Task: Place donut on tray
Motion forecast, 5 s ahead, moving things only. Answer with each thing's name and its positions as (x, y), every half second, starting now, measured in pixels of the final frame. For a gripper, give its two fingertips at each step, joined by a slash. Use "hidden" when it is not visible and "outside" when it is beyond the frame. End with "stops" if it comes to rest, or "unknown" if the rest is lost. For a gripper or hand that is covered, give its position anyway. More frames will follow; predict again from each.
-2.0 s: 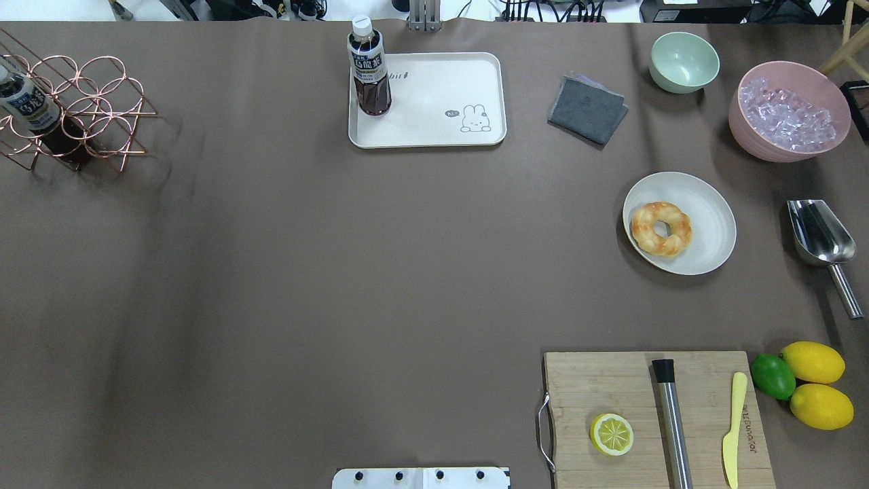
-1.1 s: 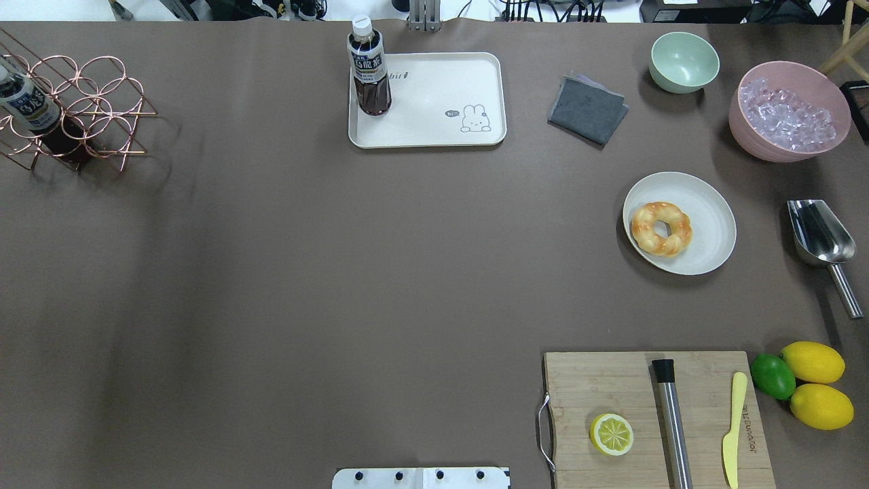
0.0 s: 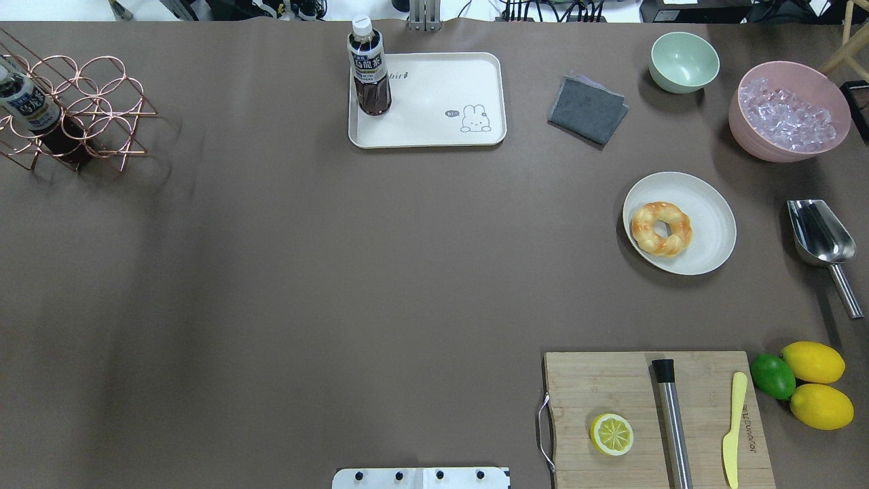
black robot gripper: outside outside outside outside outside (790, 186)/(800, 183) (734, 198)/(742, 194) (723, 207)/(734, 204) (718, 215)/(732, 212) (713, 223)/(729, 221) (722, 225)/(726, 227)

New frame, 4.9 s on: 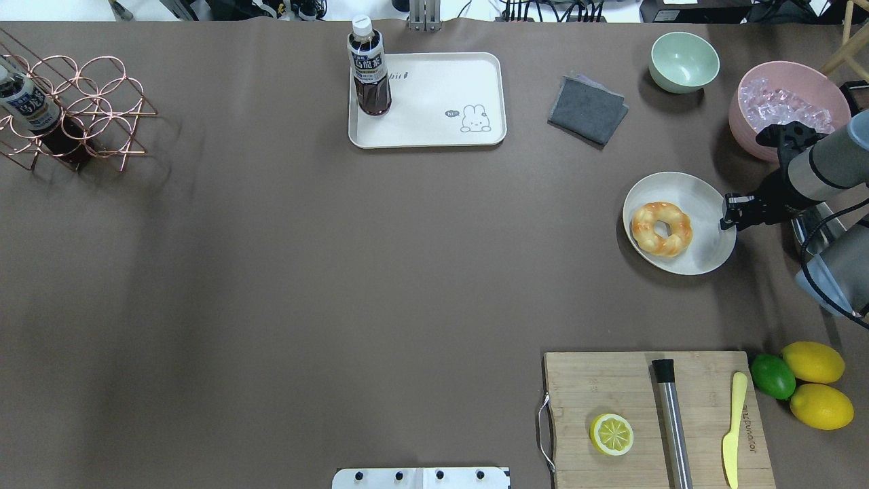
white round plate: (679, 223) (675, 220) (647, 203) (593, 164) (518, 119) (457, 84) (453, 89) (449, 94) stops
golden glazed donut: (661, 228) (656, 224) (627, 210) (573, 171) (500, 125) (440, 89) (436, 91) stops
black robot gripper: (722, 225)/(726, 227) (721, 224)/(725, 226) (699, 210)/(703, 211) (646, 171)/(651, 172) (570, 128)/(574, 130) (505, 95)/(509, 97) (495, 92)/(501, 96) (484, 90)/(494, 94) (515, 78)/(524, 75) (555, 71)/(561, 64) (661, 89)/(667, 82)

